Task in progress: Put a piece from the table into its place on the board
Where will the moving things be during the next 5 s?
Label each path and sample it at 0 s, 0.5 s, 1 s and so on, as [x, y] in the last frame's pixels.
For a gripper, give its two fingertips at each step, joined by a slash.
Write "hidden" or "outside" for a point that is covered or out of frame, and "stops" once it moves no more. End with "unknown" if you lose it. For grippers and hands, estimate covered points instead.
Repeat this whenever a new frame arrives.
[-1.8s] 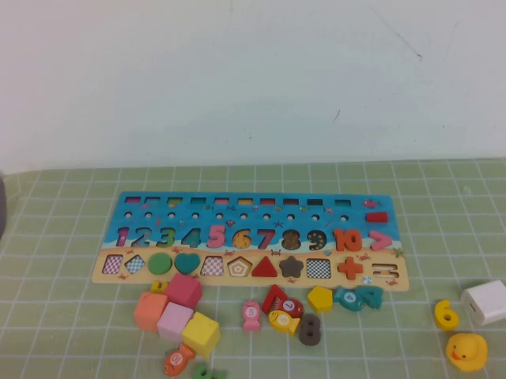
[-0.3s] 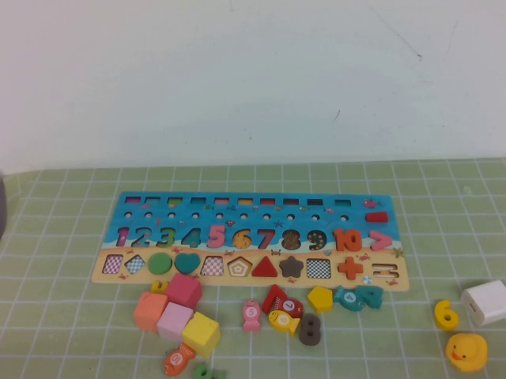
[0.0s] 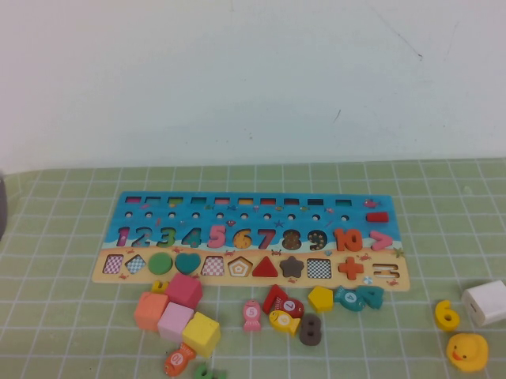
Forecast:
yellow number 6: [446, 316] [446, 316] [446, 316] [446, 316] [446, 316] [446, 316] [444, 316] [444, 317] [396, 288] [335, 252] [289, 237]
robot's right gripper: outside outside outside [449, 287]/[449, 287] [414, 321]/[442, 311] [437, 316]/[467, 308] [429, 326]/[457, 318] [427, 323]/[454, 317] [435, 324]/[457, 320] [342, 263]/[362, 256] [250, 235]/[268, 229]

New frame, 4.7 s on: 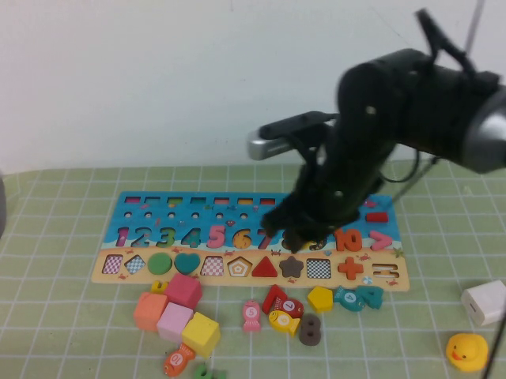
yellow number 6: [311, 237] [274, 236] [238, 236] [242, 231] [242, 231] [242, 234] stops
robot's right gripper: [295, 244]/[314, 235] [239, 245]/[257, 240] [226, 242]/[244, 239] [230, 232]/[248, 229] [230, 232]/[248, 229] [233, 243]/[251, 240] [236, 242]/[253, 239] [225, 238]/[255, 233] [216, 173]/[217, 172] [209, 33]/[209, 32] outside

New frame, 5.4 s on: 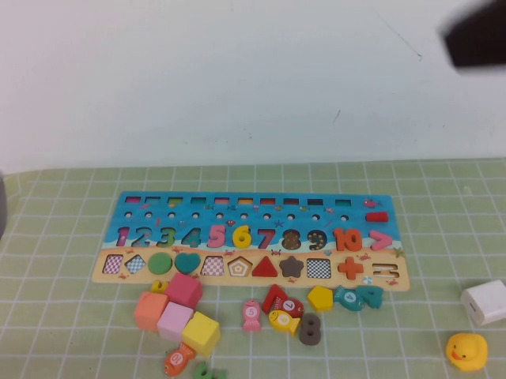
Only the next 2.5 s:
robot's right gripper: [448, 49]/[448, 49] outside outside outside outside outside

